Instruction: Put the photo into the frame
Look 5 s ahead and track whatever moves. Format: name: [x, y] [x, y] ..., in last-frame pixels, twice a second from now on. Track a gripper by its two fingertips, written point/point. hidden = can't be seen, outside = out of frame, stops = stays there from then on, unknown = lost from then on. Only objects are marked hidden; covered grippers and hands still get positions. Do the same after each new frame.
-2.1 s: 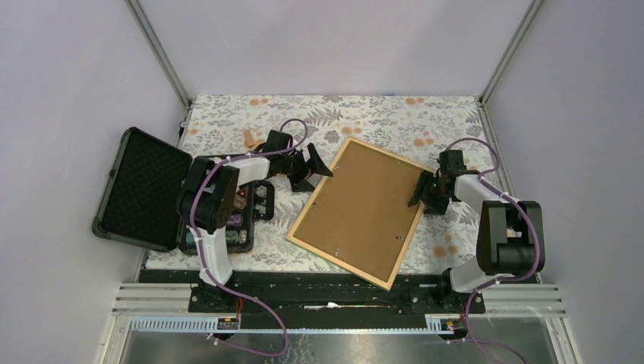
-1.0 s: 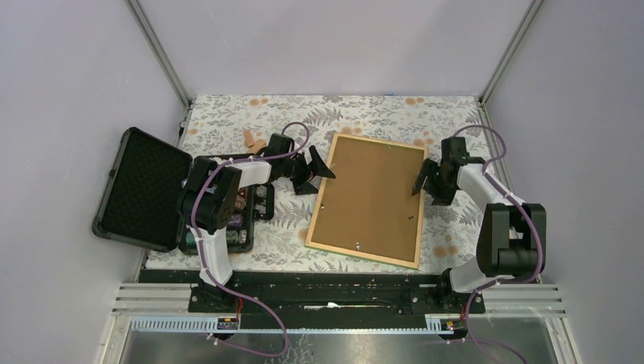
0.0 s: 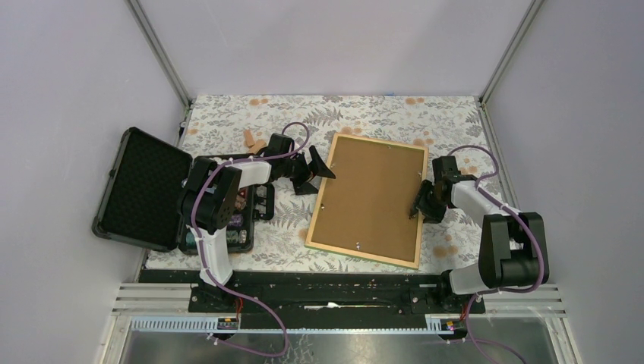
wooden picture frame with green front: [371, 198] [371, 198] [371, 198] [371, 198] [371, 198] [371, 198] [372, 197] [374, 192] [379, 186] [377, 194] [377, 194]
robot's left gripper: [319, 191]/[335, 177] [319, 191]/[335, 177] [319, 191]/[335, 176] [319, 191]/[334, 176] [319, 190]/[333, 175] [318, 190]/[333, 174] [319, 191]/[333, 175] [323, 193]/[337, 178] [346, 224]/[367, 217] [336, 186]/[358, 181] [303, 158]/[324, 148]
robot's right gripper: [411, 214]/[422, 220] [413, 216]/[422, 221] [414, 217]/[421, 220] [411, 216]/[422, 221] [415, 219]/[421, 221] [418, 220]/[419, 221] [407, 203]/[424, 211] [406, 182]/[424, 188] [396, 151]/[414, 157] [406, 174]/[428, 183] [423, 208]/[440, 224]

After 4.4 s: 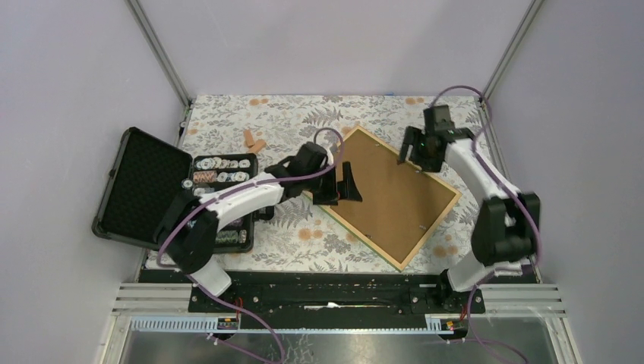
wooden picture frame with green front: [377, 194] [377, 194] [375, 193] [368, 199] stops
robot's left gripper: [338, 203]/[361, 199] [300, 154]/[322, 144] [309, 170]/[328, 160] [294, 201]/[316, 192] [294, 161]/[316, 150] [301, 181]/[321, 169] [301, 181]/[317, 164] stops
robot's right gripper: [400, 162]/[422, 169] [420, 207]/[439, 222] [416, 209]/[434, 222] [417, 196]/[435, 207] [418, 201]/[436, 211] [420, 206]/[435, 214] [423, 208]/[435, 215] [422, 211]/[433, 218] [424, 212]/[433, 217] [426, 217]/[434, 220] [433, 220]/[433, 220]

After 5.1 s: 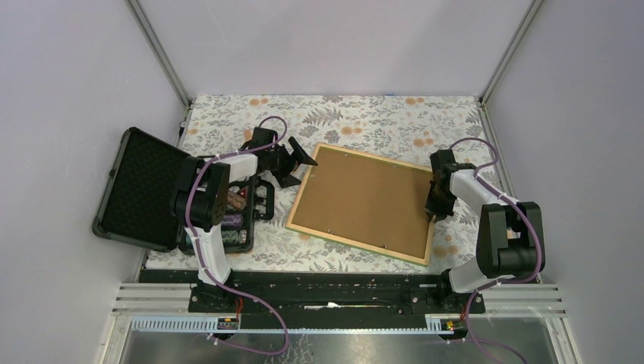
robot's left gripper: [302, 182]/[317, 164] [302, 182]/[317, 164] [302, 182]/[316, 164] [302, 182]/[316, 164] [302, 182]/[316, 164] [302, 182]/[316, 164] [302, 182]/[316, 164] [302, 182]/[316, 164] [306, 207]/[323, 192] [310, 212]/[333, 208] [313, 168]/[336, 163]
robot's right gripper: [432, 219]/[434, 220] [424, 212]/[436, 216] [426, 217]/[433, 219] [428, 217]/[437, 220] [428, 218]/[438, 221] [428, 219]/[435, 221] [428, 219]/[435, 221] [417, 209]/[435, 215] [410, 162]/[429, 169] [397, 147]/[417, 155] [419, 204]/[437, 215]

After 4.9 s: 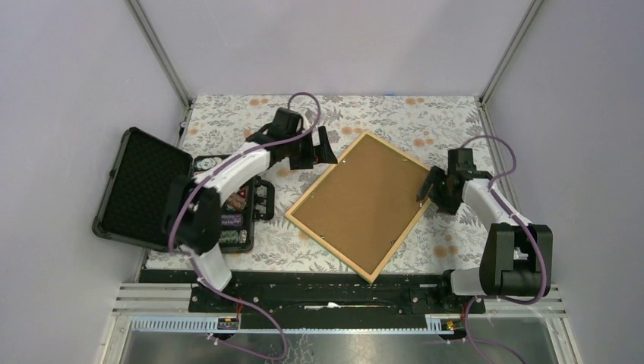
robot's left gripper: [313, 166]/[336, 161] [313, 187]/[333, 178] [313, 204]/[328, 187] [313, 204]/[327, 186] [313, 204]/[327, 186] [313, 204]/[327, 186] [313, 204]/[327, 186] [308, 200]/[322, 183] stops
robot's right gripper: [418, 198]/[436, 209] [413, 197]/[431, 207] [412, 186]/[428, 195] [419, 193]/[428, 197] [421, 193]/[430, 197] [423, 193]/[427, 195] [422, 192]/[427, 194] [412, 192]/[430, 200] [410, 232]/[422, 241] [409, 234]/[420, 242] [410, 235]/[410, 235]

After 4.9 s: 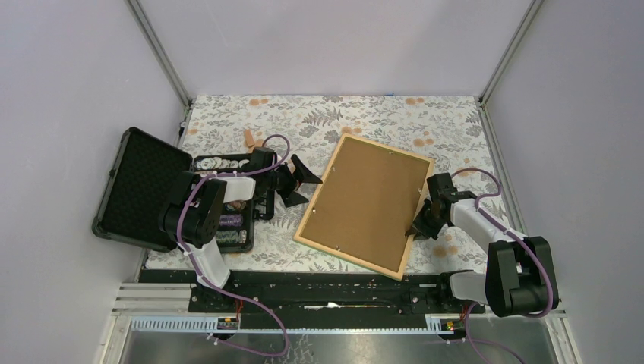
robot's left gripper: [308, 199]/[321, 181] [309, 198]/[321, 180] [306, 194]/[319, 177] [304, 163]/[324, 157] [336, 203]/[356, 213] [365, 259]/[375, 292] [363, 241]/[371, 261] [361, 229]/[376, 255] [336, 227]/[355, 256] [336, 236]/[352, 265] [341, 243]/[354, 273]
robot's right gripper: [411, 236]/[411, 236] [411, 233]/[412, 234] [407, 219]/[425, 231] [412, 220]/[419, 223] [410, 223]/[413, 225] [408, 211]/[412, 214] [410, 209]/[410, 209] [404, 202]/[425, 216] [404, 219]/[413, 224] [402, 221]/[405, 223] [408, 229]/[409, 229]

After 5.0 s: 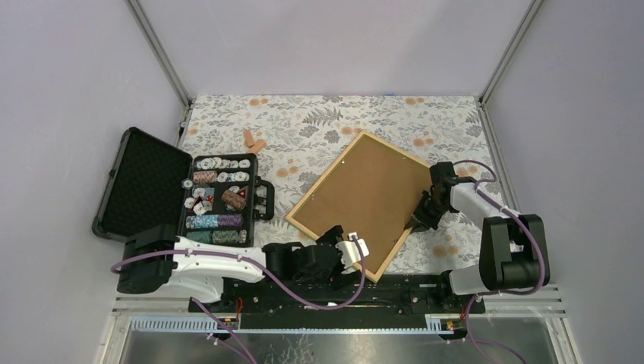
wooden picture frame with green front: [366, 203] [369, 200] [370, 198] [369, 190] [373, 183] [378, 177] [382, 171] [393, 174] [406, 184] [414, 192] [422, 201]
robot's left gripper: [341, 243]/[354, 273] [350, 253]/[357, 285] [357, 245]/[360, 267] [364, 235]/[365, 244] [363, 228]/[365, 233] [348, 181]/[354, 186] [332, 165]/[336, 168] [335, 166]/[337, 164] [349, 164]/[350, 163] [364, 172]/[366, 169] [364, 183]/[368, 180]
robot's right gripper: [408, 229]/[409, 229] [410, 225]/[411, 226] [410, 225]/[411, 227] [409, 219]/[411, 221] [408, 194]/[432, 210] [436, 150]/[463, 163] [428, 160]/[454, 173] [423, 167]/[448, 180] [418, 171]/[444, 182] [416, 173]/[441, 184] [415, 175]/[440, 187]

